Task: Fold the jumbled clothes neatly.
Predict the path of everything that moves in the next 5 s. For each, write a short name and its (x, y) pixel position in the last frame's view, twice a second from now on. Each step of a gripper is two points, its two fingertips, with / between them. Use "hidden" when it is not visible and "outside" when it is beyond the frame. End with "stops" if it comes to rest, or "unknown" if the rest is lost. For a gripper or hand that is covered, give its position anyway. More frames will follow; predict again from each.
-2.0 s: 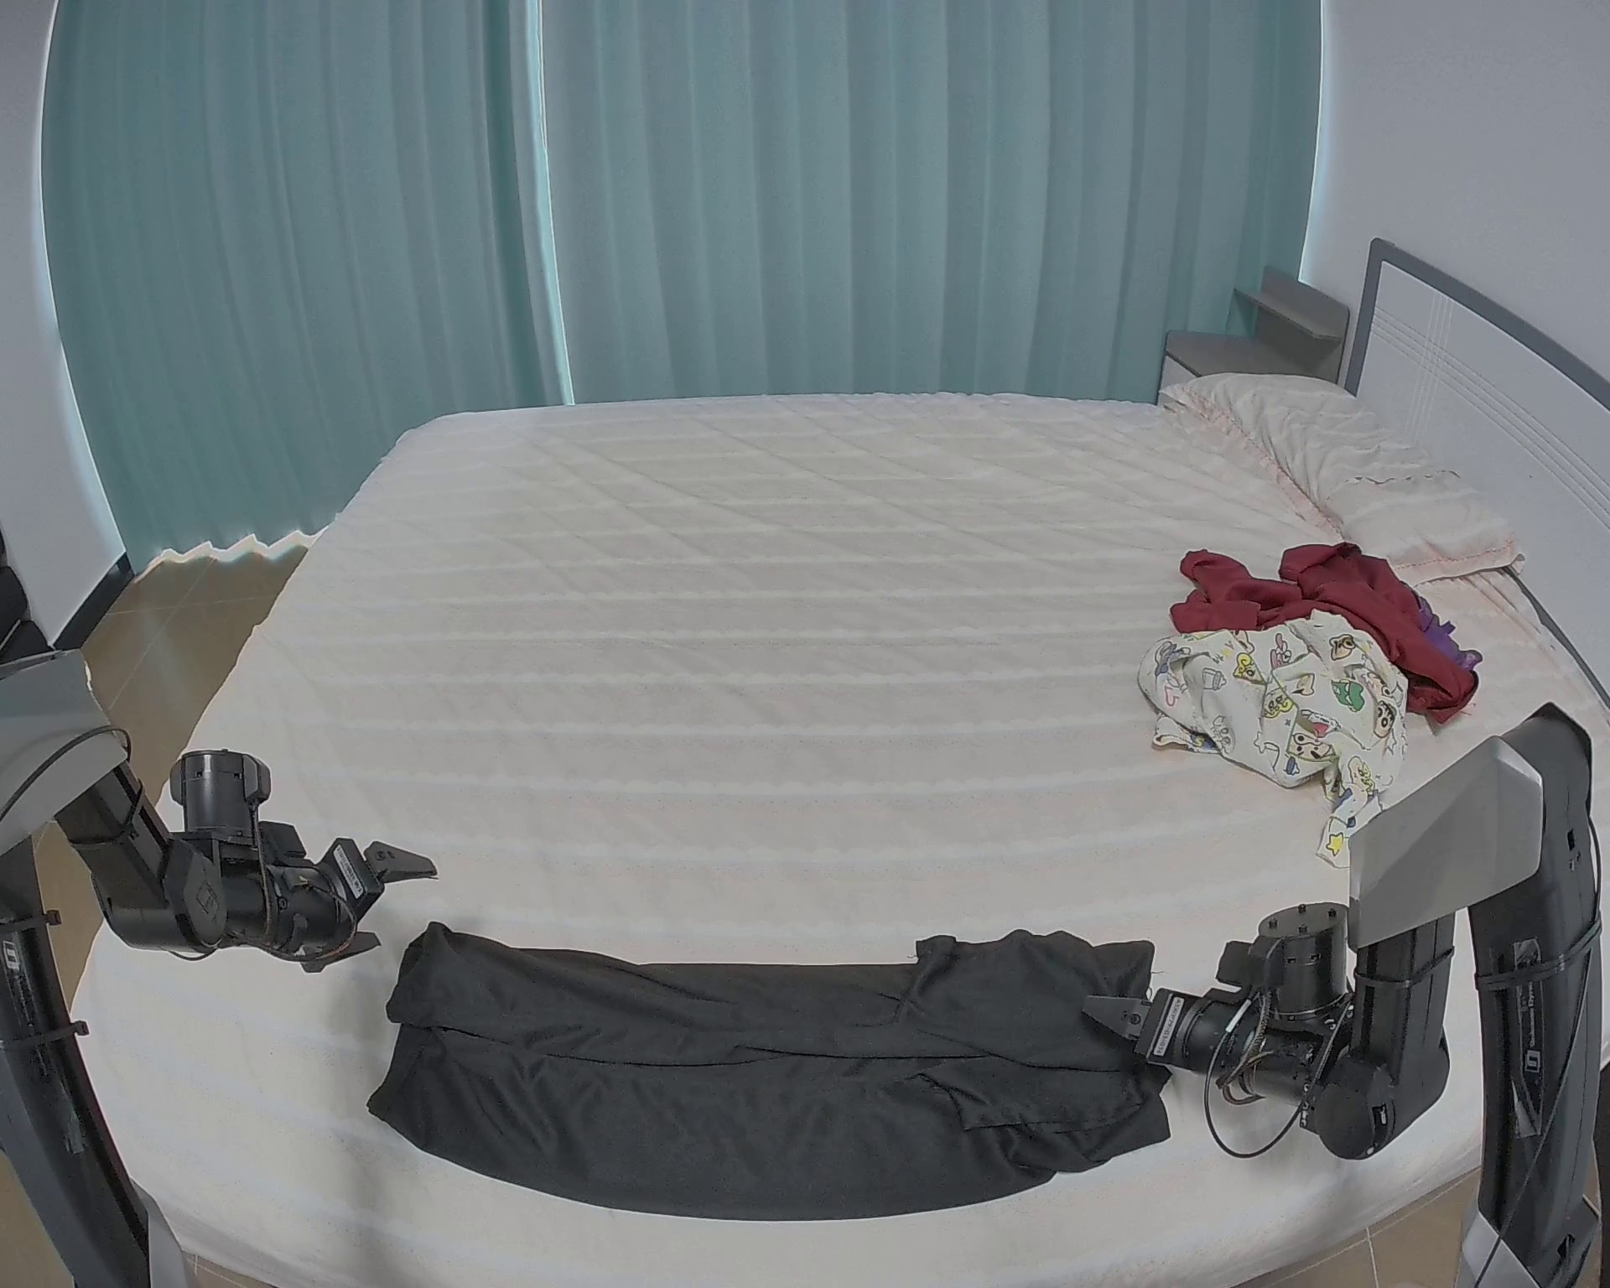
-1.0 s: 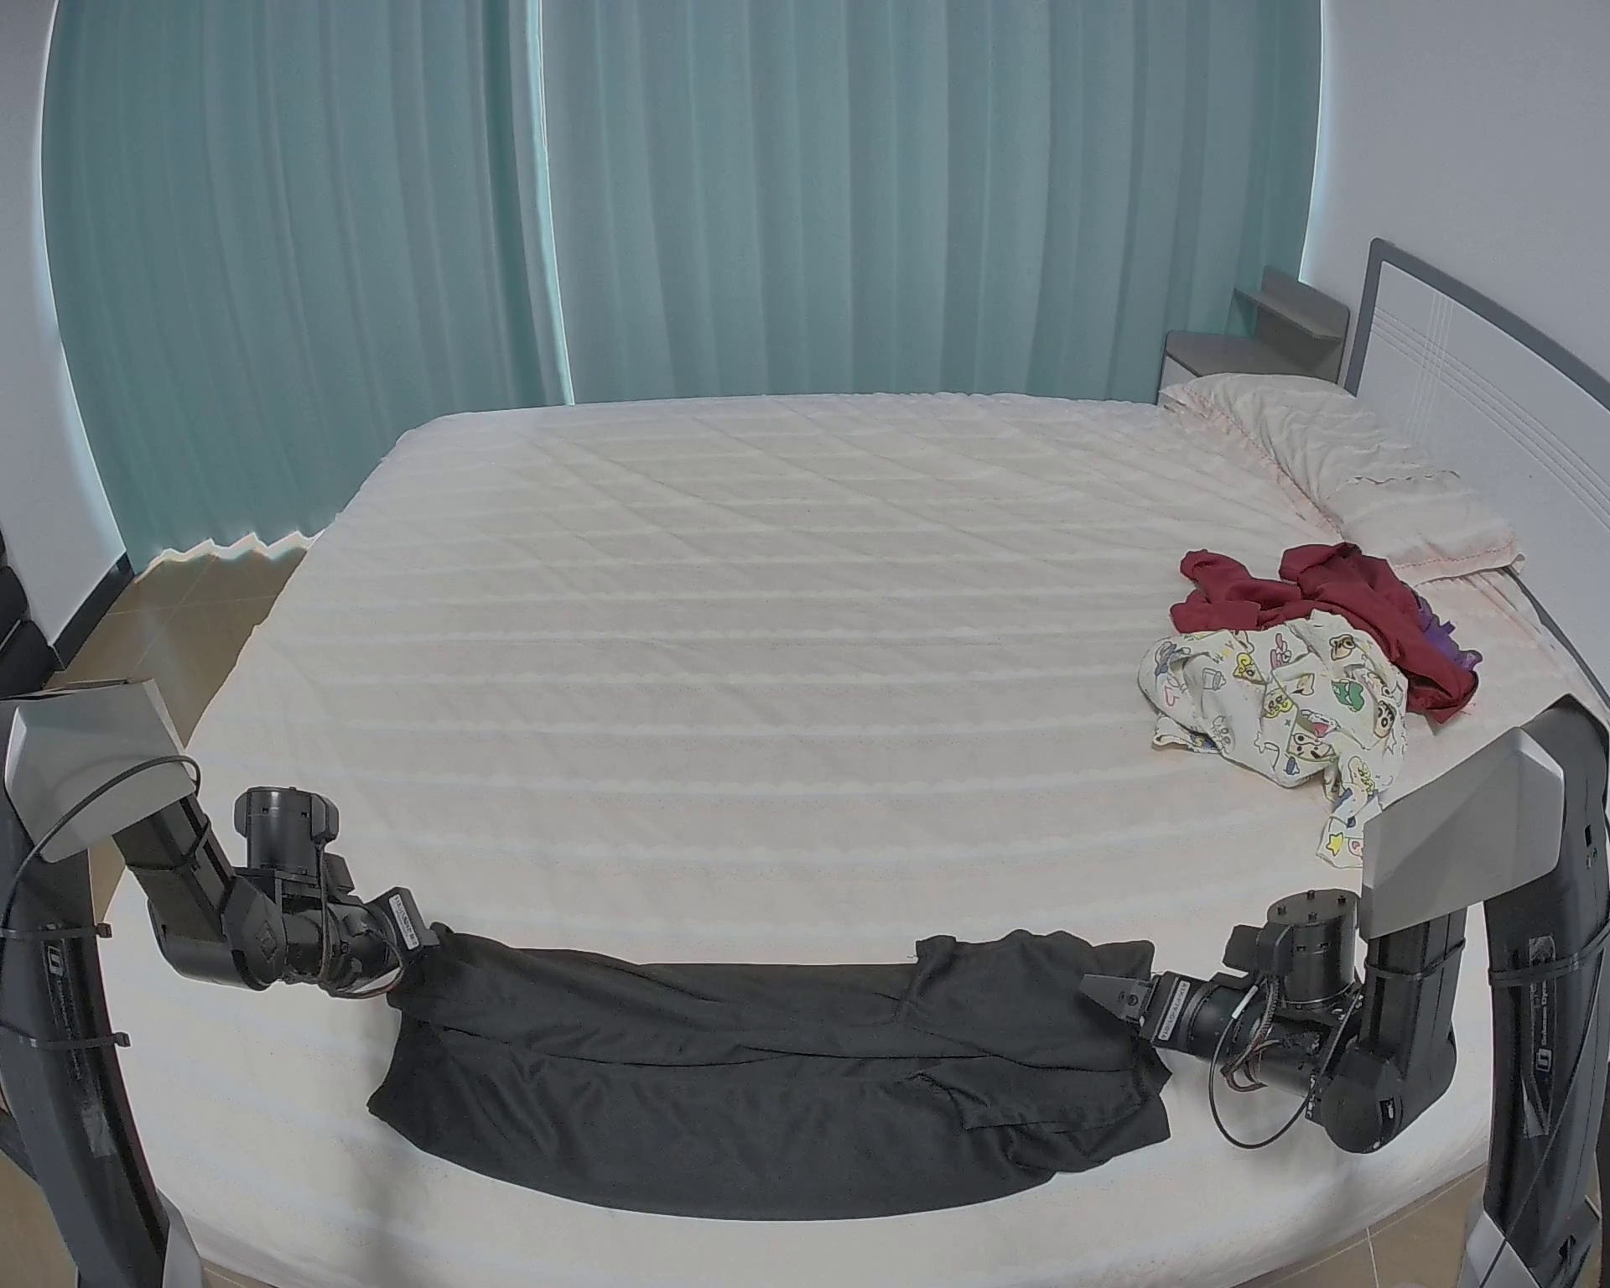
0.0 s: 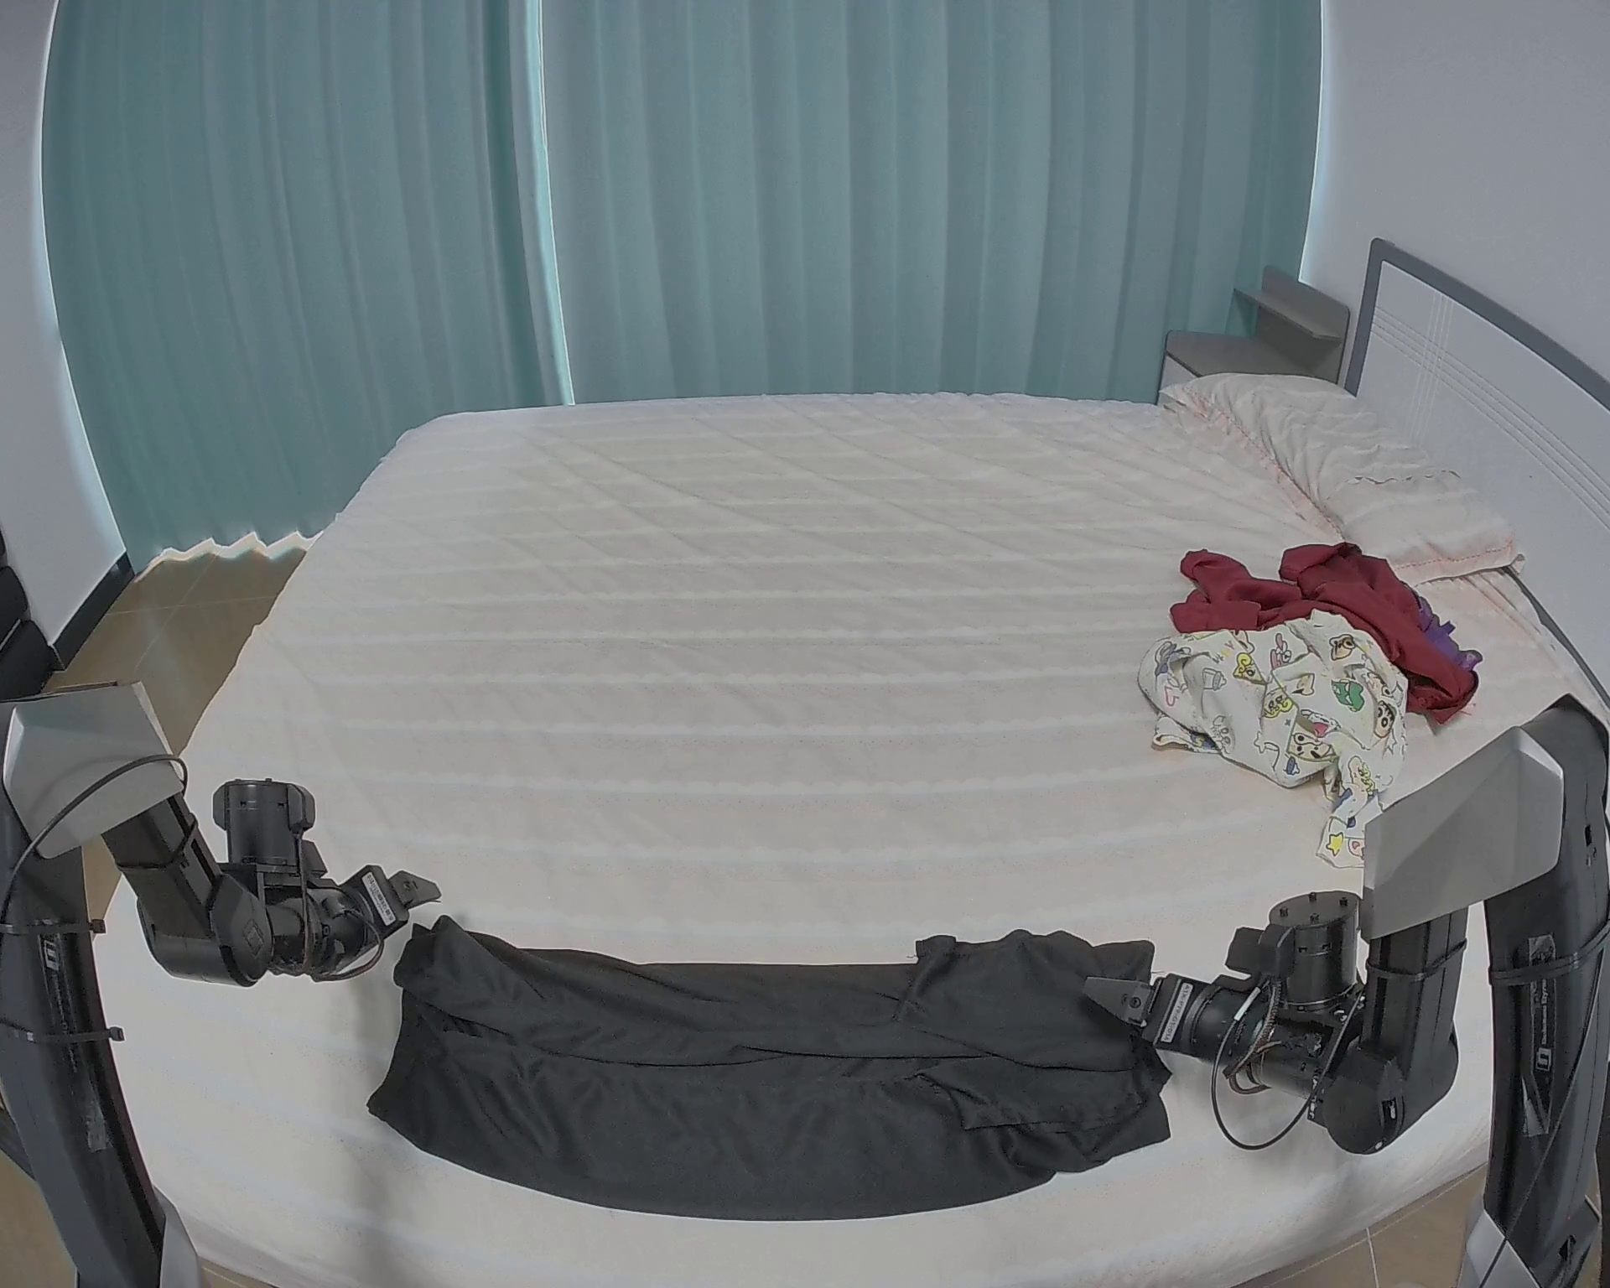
black garment: (772, 1074) (772, 1051) (772, 1004) (773, 994) (774, 995) (770, 998) (764, 1004) stops
robot's left gripper: (365, 944)/(436, 894) (353, 931)/(426, 877) (362, 955)/(445, 927) (391, 1001)/(471, 990) (402, 1035)/(407, 1034) (380, 1058)/(386, 1058) (365, 1090)/(371, 1090) (353, 1104)/(363, 1105) (339, 1089)/(420, 1051) (351, 1056)/(423, 1008) (355, 1069)/(428, 1024)
robot's right gripper: (1092, 981)/(1175, 1003) (1100, 975)/(1181, 999) (1095, 972)/(1176, 996) (1091, 977)/(1172, 1001) (1089, 981)/(1171, 1004) (1089, 987)/(1172, 1009) (1090, 990)/(1172, 1011) (1092, 985)/(1174, 1008) (1049, 953)/(1123, 998) (1000, 976)/(1081, 1019) (1031, 997)/(1111, 1037)

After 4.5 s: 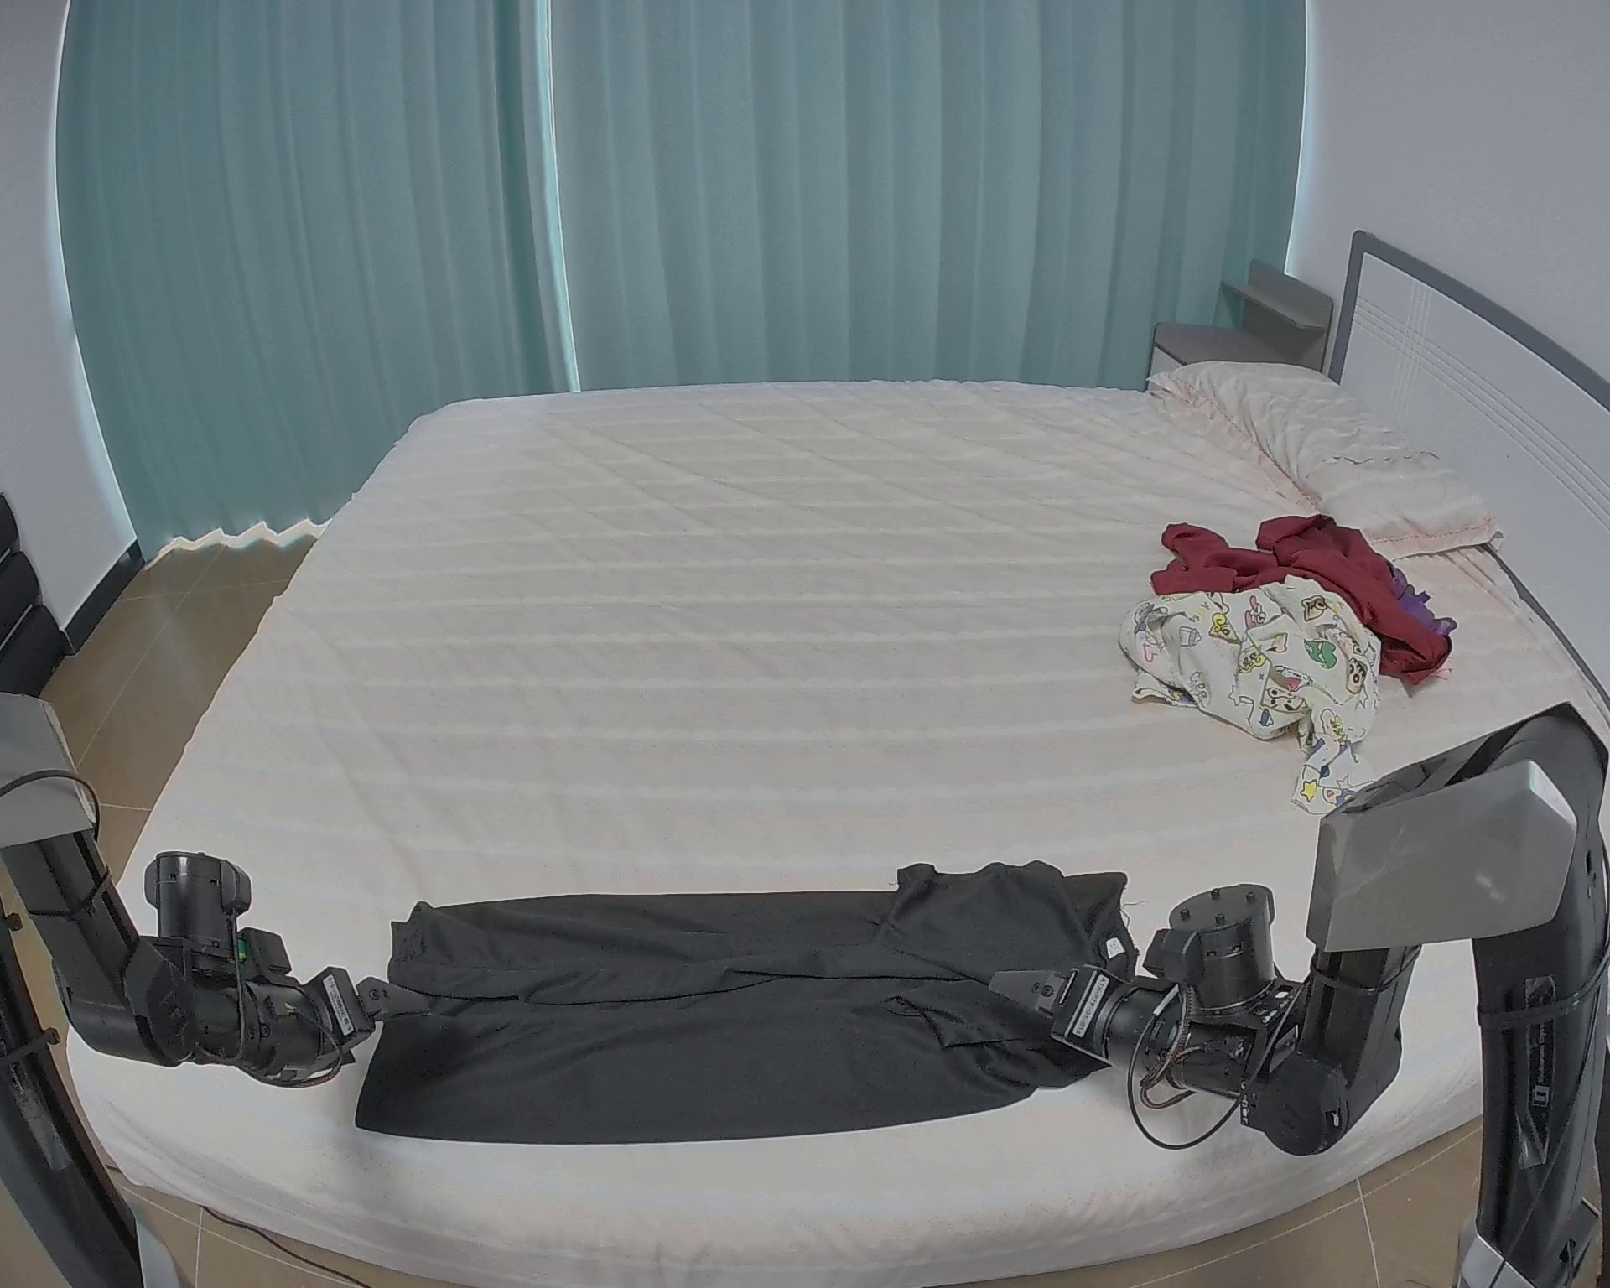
robot's left gripper: (351, 1056)/(423, 1008) (355, 1069)/(428, 1024) (357, 1074)/(430, 1029) (357, 1075)/(431, 1031) (357, 1076)/(432, 1033) stops
robot's right gripper: (1000, 976)/(1081, 1019) (1031, 997)/(1111, 1037) (1051, 997)/(1130, 1039) (1052, 999)/(1119, 1034) (1094, 1004)/(1099, 1007) (1083, 1004)/(1127, 1024) (1014, 992)/(1090, 1035) (1008, 1009)/(1086, 1052) (1017, 1019)/(1095, 1061) (1026, 1011)/(1094, 1048) (1068, 1023)/(1072, 1025)

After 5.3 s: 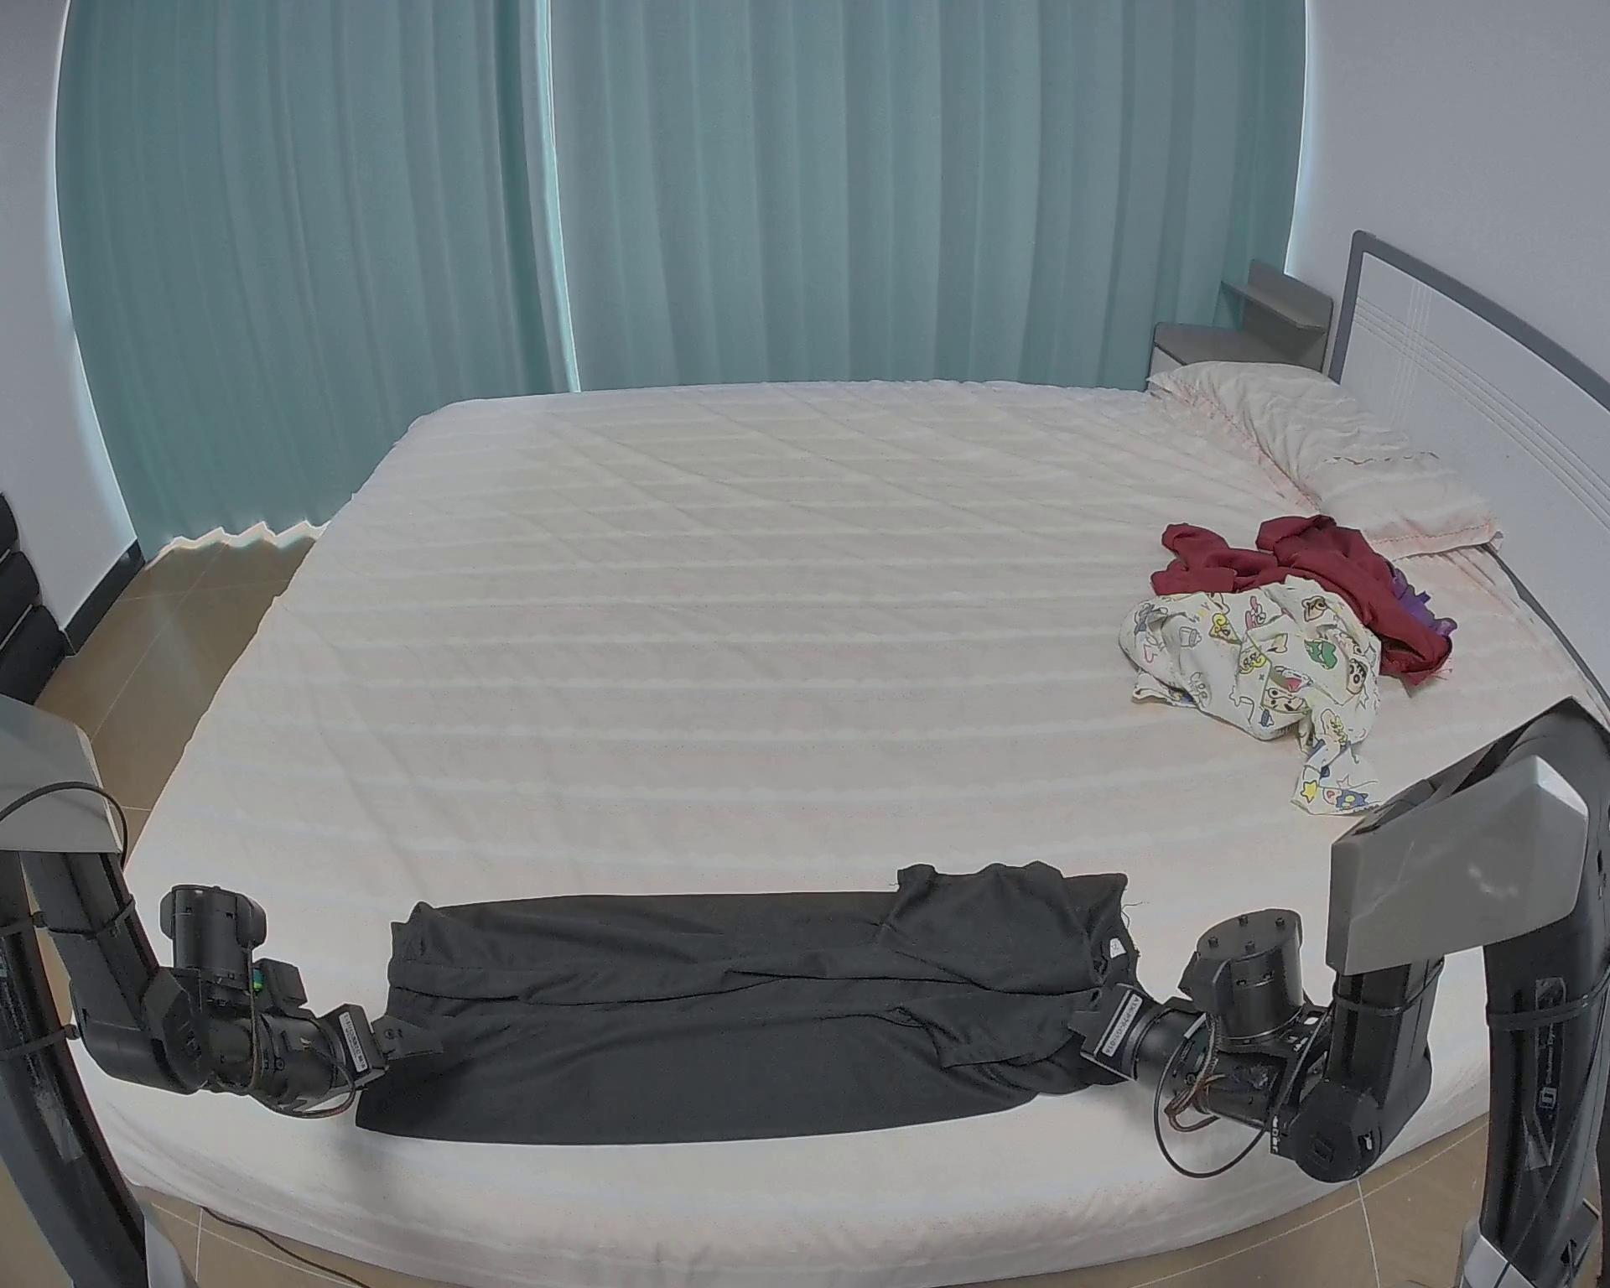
black garment: (757, 1009) (757, 1009) (757, 1009) (757, 1009) (757, 1009) (757, 1009) (757, 1014) (757, 1046) (757, 1066) stops
robot's left gripper: (359, 1081)/(436, 1045) (359, 1081)/(436, 1045) (359, 1081)/(436, 1045) (359, 1082)/(436, 1045) (359, 1082)/(436, 1045) (359, 1082)/(436, 1044) (357, 1075)/(433, 1037) (355, 1074)/(430, 1034) (332, 1040)/(419, 1016) (371, 1043)/(465, 1033) (380, 1050)/(474, 1043)
robot's right gripper: (1076, 1016)/(1081, 1019) (1095, 1029)/(1099, 1031) (1097, 1066)/(1113, 1069) (1058, 1017)/(1144, 1040) (1054, 982)/(1122, 1013) (1109, 995)/(1114, 997) (1090, 963)/(1165, 1003) (1096, 953)/(1171, 994) (1097, 953)/(1172, 994) (1086, 966)/(1163, 1004) (1085, 968)/(1162, 1005)

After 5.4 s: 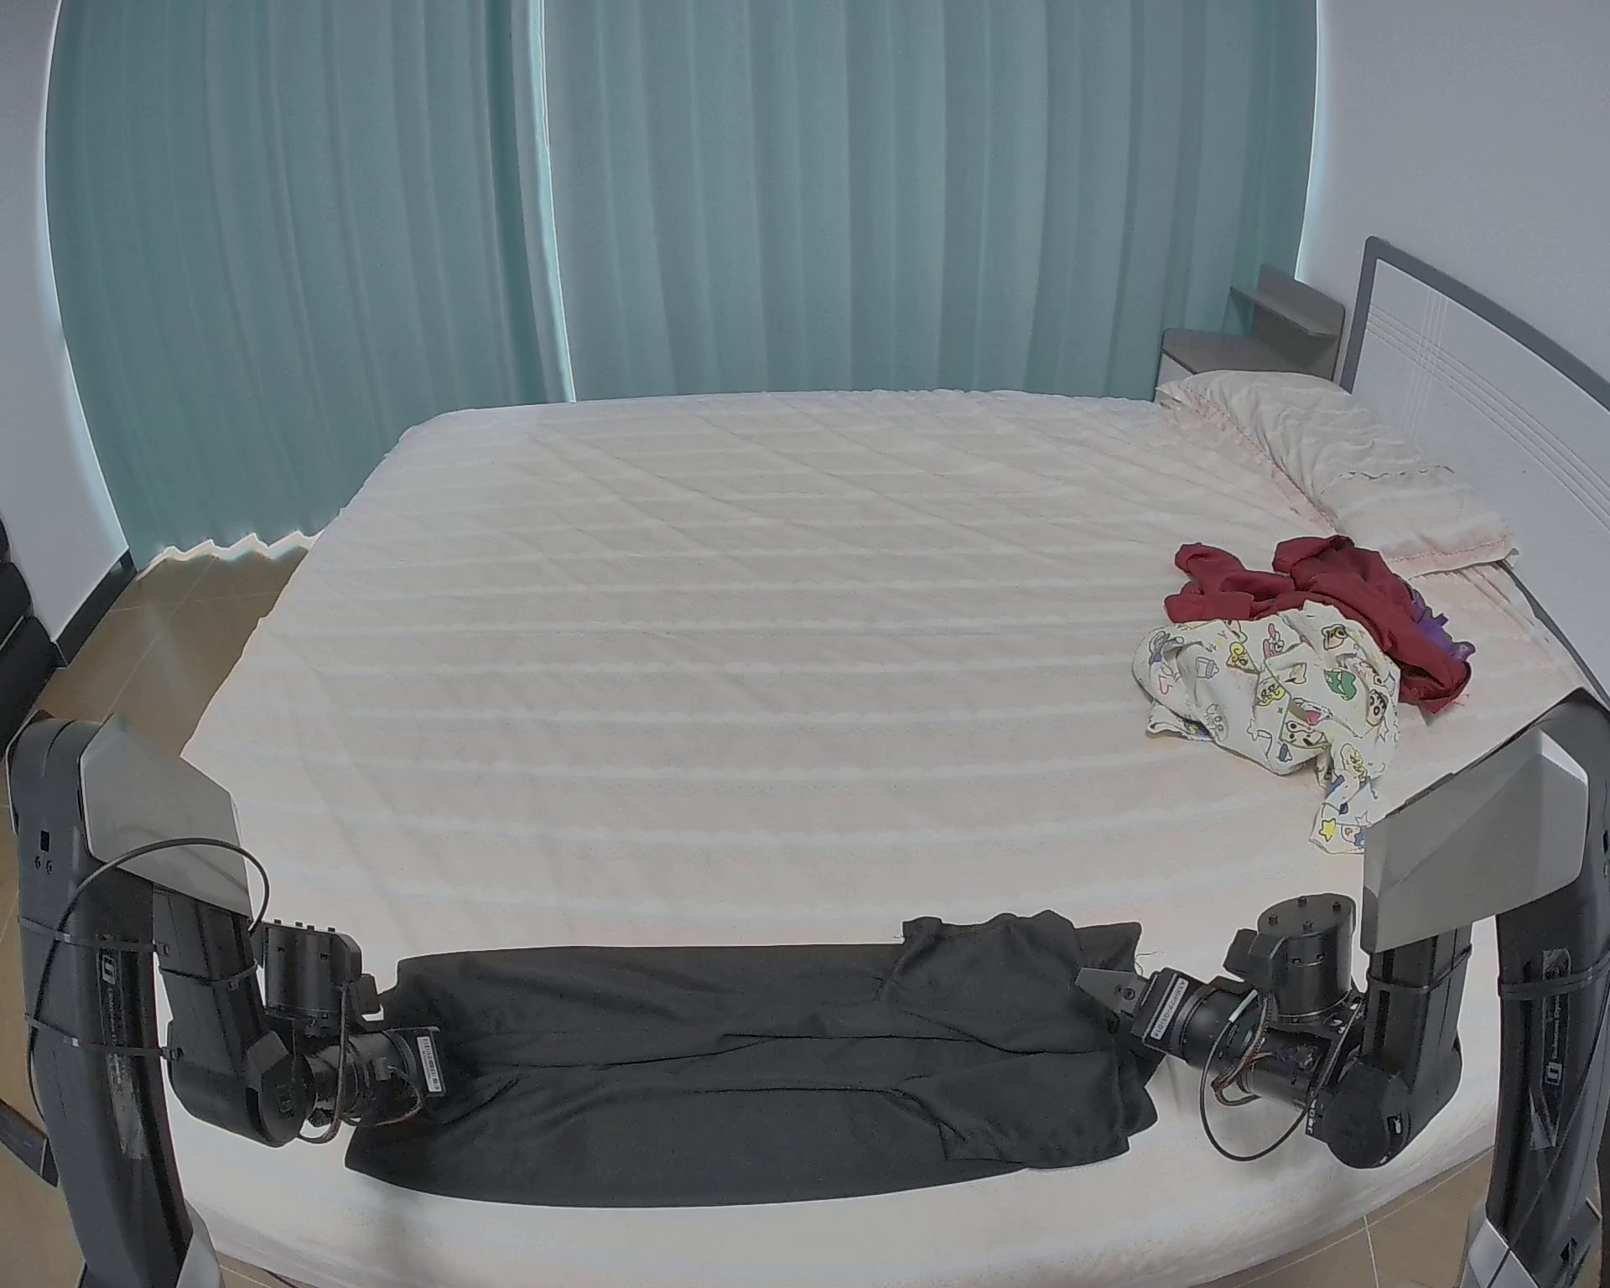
black garment: (757, 1067) (755, 1067) (701, 1069) (641, 1072) (611, 1074) (624, 1074) (694, 1076) (730, 1079) (738, 1064) (742, 1043) (748, 1019)
robot's left gripper: (428, 1053)/(437, 1052) (416, 1050)/(423, 1049) (364, 1032)/(370, 1031) (253, 1000)/(259, 999) (189, 957)/(194, 955) (348, 958)/(355, 956) (645, 1006)/(655, 1003) (802, 1008)/(850, 991) (724, 1037)/(880, 979) (510, 1121)/(636, 1058) (460, 1166)/(555, 1092)
robot's right gripper: (1086, 973)/(1164, 1009) (1090, 973)/(1168, 1008) (1092, 969)/(1170, 1005) (1091, 969)/(1169, 1005) (1091, 968)/(1169, 1004) (1090, 966)/(1168, 1002) (1089, 964)/(1167, 1000) (1087, 965)/(1166, 1000) (1086, 969)/(1165, 1003) (1067, 964)/(1151, 991) (940, 959)/(1043, 962)

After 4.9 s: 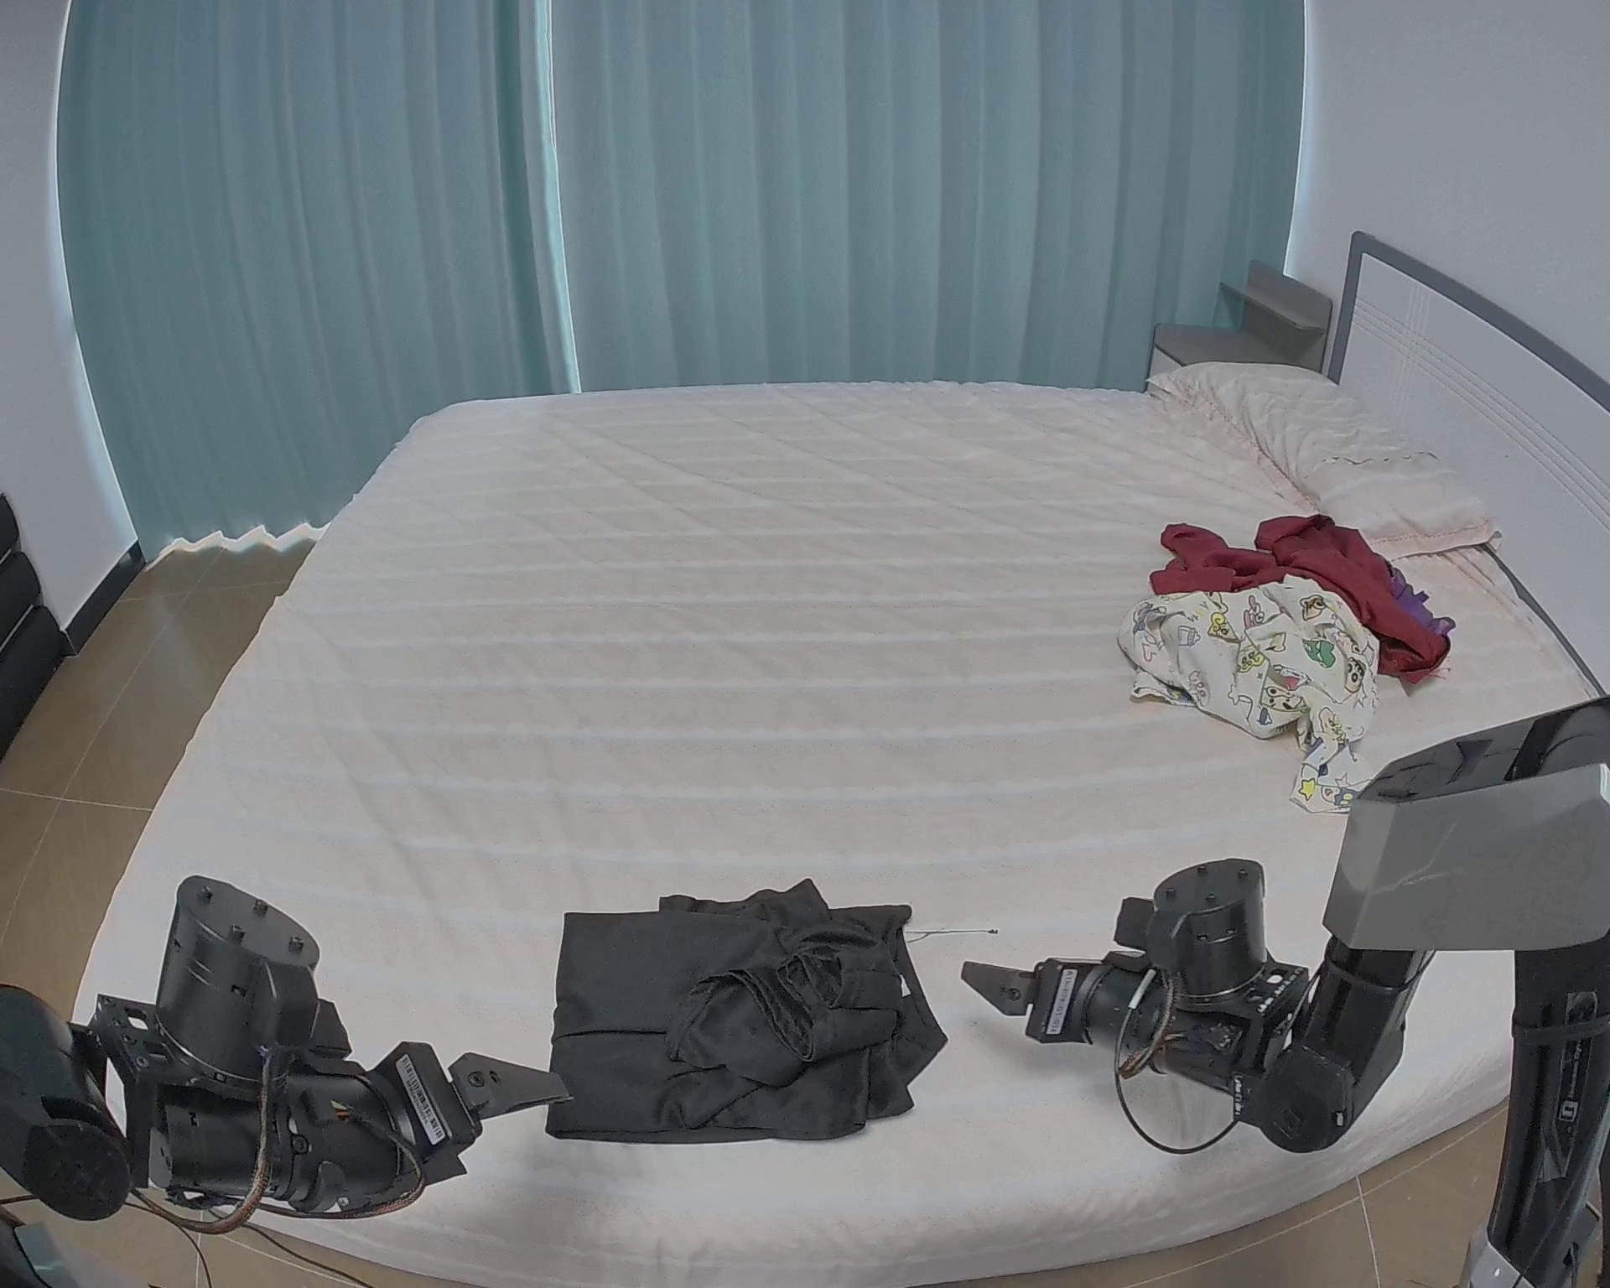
black garment: (740, 1019) (782, 1021) (811, 1030) (839, 1038) (852, 1041) stops
robot's left gripper: (458, 1164)/(559, 1092) (438, 1162)/(510, 1072) (433, 1165)/(504, 1073) (434, 1172)/(505, 1081) (434, 1176)/(505, 1087) (434, 1180)/(506, 1091) (436, 1182)/(508, 1094) stops
robot's right gripper: (971, 962)/(1071, 968) (833, 957)/(947, 948) (801, 1003)/(918, 958) (823, 1080)/(918, 1024) (897, 1078)/(902, 1075) (988, 1071)/(994, 1067) (917, 1093)/(1003, 1043) (835, 1125)/(939, 1064) (909, 1071)/(915, 1069) (999, 1059)/(1005, 1058) (1006, 1095)/(1104, 1065)

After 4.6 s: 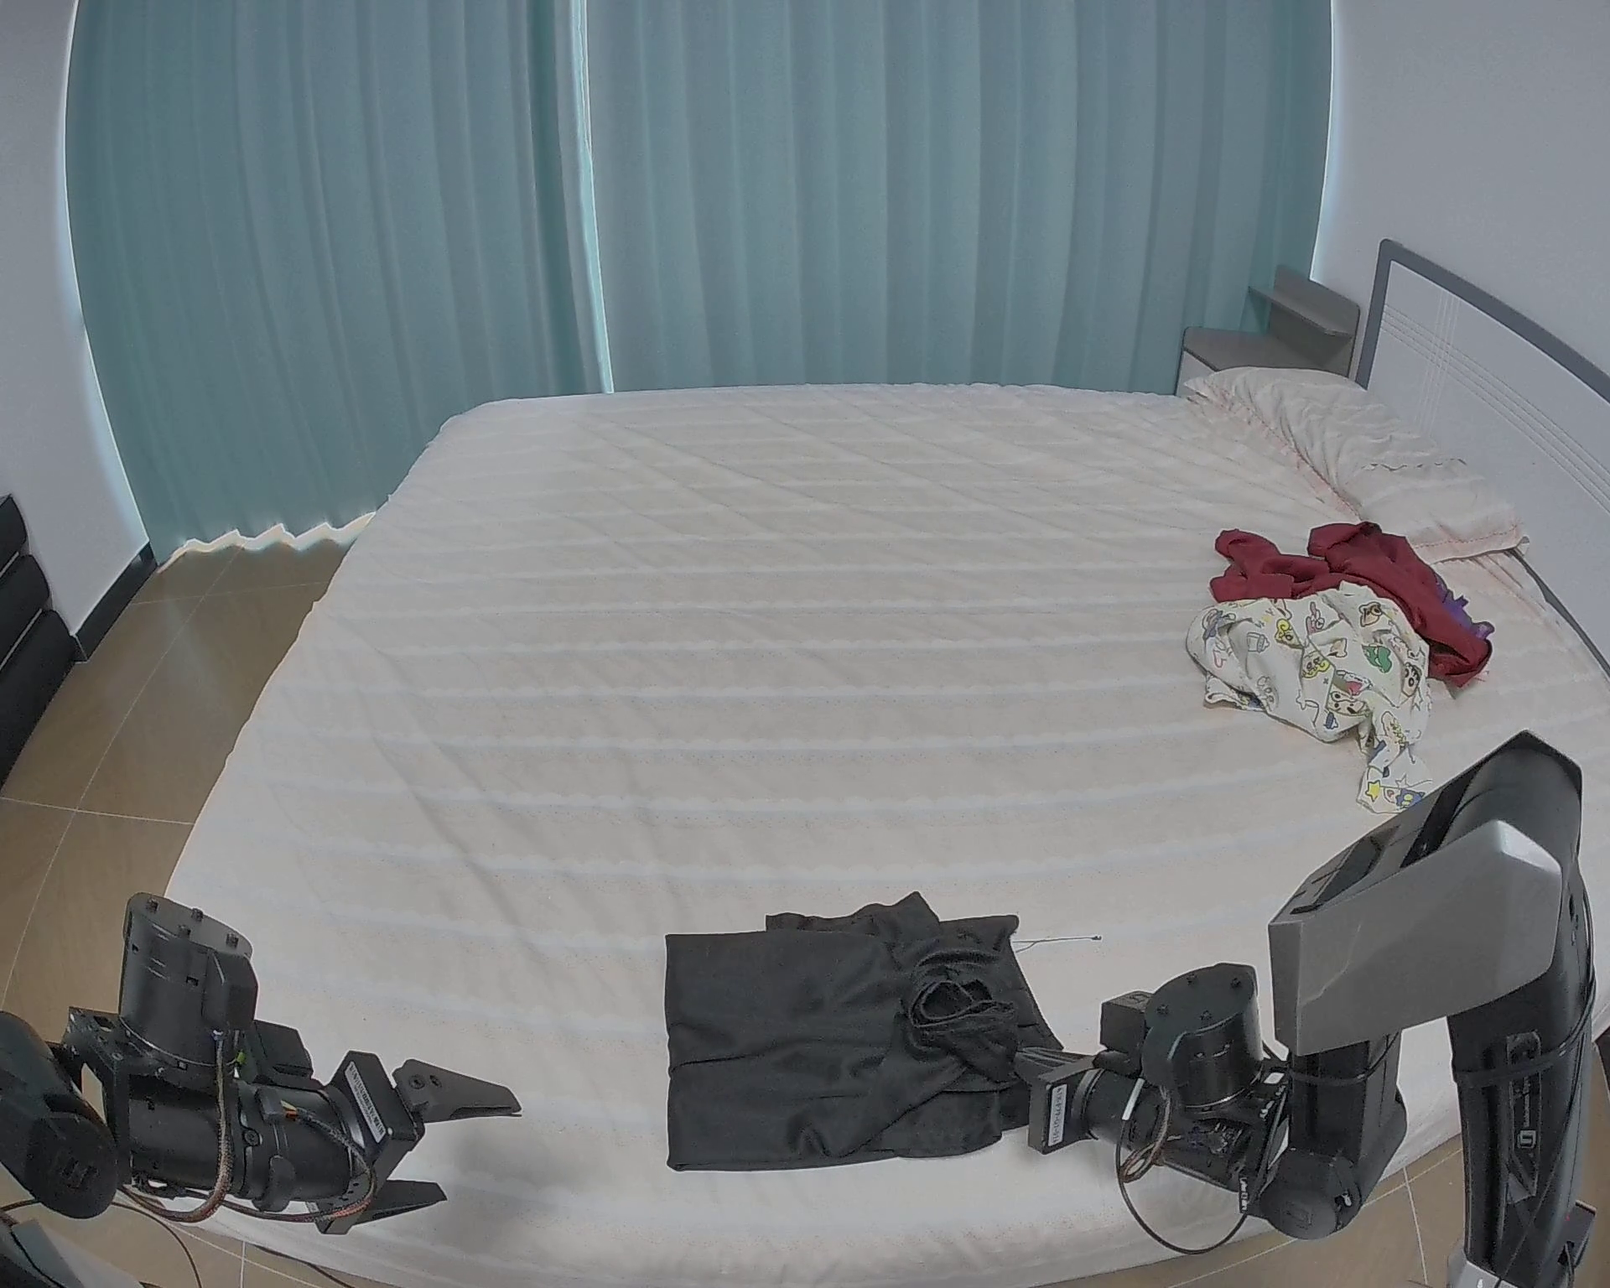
robot's right gripper: (1019, 1055)/(1025, 1053) (1005, 1086)/(1113, 1054) (921, 1039)/(1032, 1006) (993, 1028)/(1108, 1000) (1077, 1096)/(1191, 1054) (1006, 986)/(1121, 958) (965, 1064)/(1076, 1031) (1043, 1122)/(1156, 1076) (1021, 1009)/(1138, 974) (941, 973)/(1054, 947) (913, 997)/(1019, 961)

